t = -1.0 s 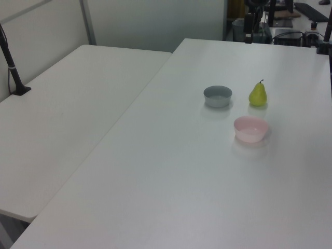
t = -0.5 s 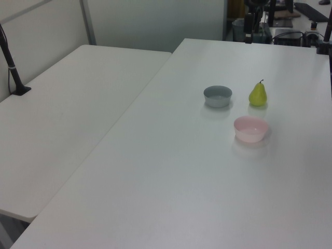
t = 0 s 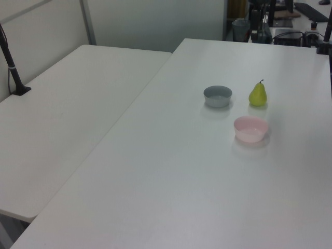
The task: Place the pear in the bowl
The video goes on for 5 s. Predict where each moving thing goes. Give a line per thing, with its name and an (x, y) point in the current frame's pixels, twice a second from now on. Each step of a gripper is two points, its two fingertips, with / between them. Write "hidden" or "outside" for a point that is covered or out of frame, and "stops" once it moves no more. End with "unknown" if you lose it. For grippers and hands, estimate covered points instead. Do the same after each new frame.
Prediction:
green pear: (258, 95) (258, 95) (258, 95) (258, 95) (257, 95) (257, 90) (257, 72) (255, 63) (255, 79) (253, 103) (251, 117)
gripper: (259, 30)/(254, 40) (273, 37)/(272, 46) (271, 69)/(273, 80) (264, 84)/(265, 95) (258, 90)/(260, 101) (258, 91)/(259, 101) (261, 64)/(261, 73) (258, 55)/(259, 64) (254, 74)/(256, 85) (253, 99)/(256, 111) (252, 112)/(255, 124)

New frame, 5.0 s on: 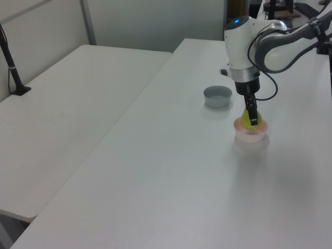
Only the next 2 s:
green pear: (251, 117) (252, 122) (251, 125) stops
gripper: (252, 112)/(255, 124) (252, 116)/(255, 128) (251, 115)/(254, 129) (249, 111)/(252, 126) (246, 81)/(247, 95)

